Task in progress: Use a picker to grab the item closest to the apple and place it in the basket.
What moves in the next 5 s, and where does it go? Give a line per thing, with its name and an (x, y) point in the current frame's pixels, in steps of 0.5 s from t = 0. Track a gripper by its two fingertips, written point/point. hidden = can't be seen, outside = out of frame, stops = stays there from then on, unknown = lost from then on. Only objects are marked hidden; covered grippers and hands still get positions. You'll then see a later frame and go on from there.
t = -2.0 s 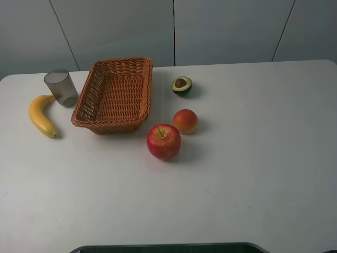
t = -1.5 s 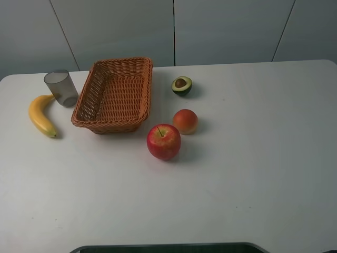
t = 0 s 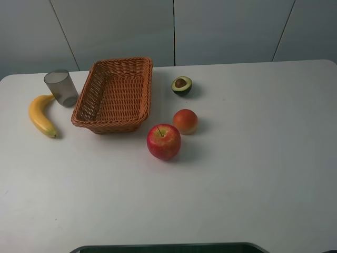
small orange-red peach: (185, 122) (185, 122) (185, 122) (185, 122) (185, 122) (185, 122) (186, 122) (188, 122) (190, 122) (192, 111) (195, 81)
black robot gripper: outside outside (209, 93)/(250, 91) (175, 104)/(212, 105) (166, 111)/(203, 112) (168, 118)/(205, 119) (171, 122)/(205, 123) (174, 123)/(203, 123) (177, 123)/(202, 122) (178, 113)/(204, 110) (178, 86)/(208, 78)

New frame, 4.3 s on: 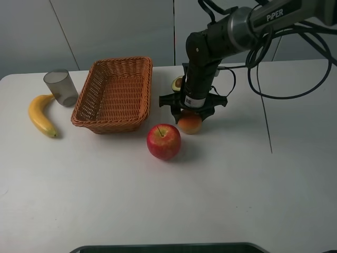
small orange-red peach: (190, 122) (195, 92) (175, 68) (138, 67) (107, 80) (113, 95) (112, 102) stops
black robot gripper: (177, 123)/(202, 121) (180, 95)/(208, 90) (158, 73)/(189, 63) (123, 73)/(151, 64) (95, 87)/(118, 79) (102, 103)/(123, 93) (101, 103)/(130, 87) (115, 76)/(150, 63) (193, 85)/(230, 75) (274, 95)/(314, 90) (326, 101)/(336, 98)

